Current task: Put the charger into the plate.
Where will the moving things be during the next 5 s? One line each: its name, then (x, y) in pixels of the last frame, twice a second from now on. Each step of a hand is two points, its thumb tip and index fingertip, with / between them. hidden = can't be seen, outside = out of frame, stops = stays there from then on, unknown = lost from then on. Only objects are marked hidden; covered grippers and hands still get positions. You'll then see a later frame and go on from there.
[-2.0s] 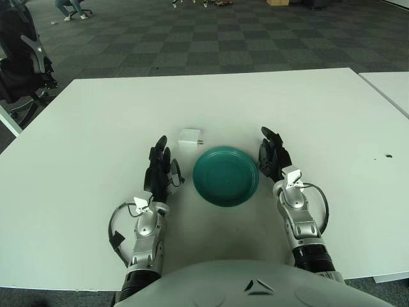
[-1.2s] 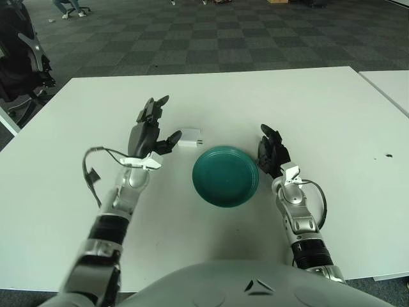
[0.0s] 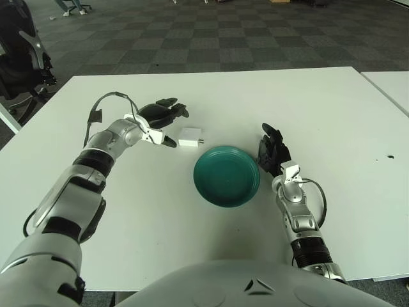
white charger: (190, 138) (190, 138) (190, 138) (190, 138) (190, 138) (190, 138) (190, 136) (186, 133) (184, 132) (183, 133) (194, 126)
left robot hand: (176, 146)/(188, 116) (181, 146)/(193, 116) (186, 147)/(197, 117) (191, 148)/(201, 118) (195, 148)/(200, 121) (197, 148)/(199, 125) (197, 146)/(198, 126) (194, 143)/(194, 124) (191, 143)/(192, 123) (189, 145)/(191, 123) (199, 140)/(204, 116)

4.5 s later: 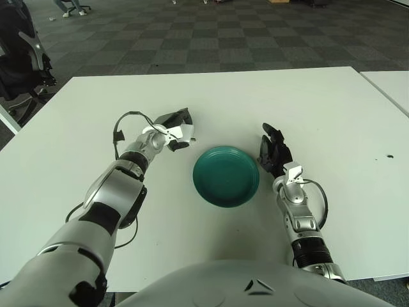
white charger: (183, 133) (194, 126) (205, 120) (214, 131) (224, 146) (225, 158) (223, 169) (223, 173) (222, 171) (221, 172) (219, 176)
left robot hand: (189, 145)/(191, 123) (199, 140)/(204, 116) (209, 136)/(218, 108) (216, 146)/(229, 121) (222, 161)/(240, 138) (220, 171)/(242, 151) (217, 179)/(241, 163) (215, 183)/(240, 168) (214, 182)/(240, 167) (213, 183)/(239, 168) (210, 186)/(238, 169)

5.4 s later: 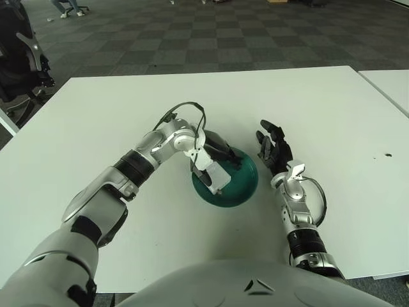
left robot hand: (210, 184)/(240, 165) (210, 187)/(243, 169) (199, 176)/(240, 152) (205, 159)/(223, 113) (205, 136)/(202, 90) (195, 144)/(188, 105) (185, 151)/(173, 120) (180, 155)/(166, 128) (181, 152)/(168, 124) (183, 149)/(171, 119) (183, 148)/(173, 117)
right robot hand: (258, 131)/(261, 120) (256, 131)/(260, 120) (256, 132)/(259, 121) (258, 132)/(261, 121) (257, 132)/(259, 122) (255, 133)/(258, 123) (253, 134)/(257, 124) (255, 133)/(258, 123) (262, 129)/(265, 119) (270, 125)/(271, 115) (274, 123)/(275, 113)

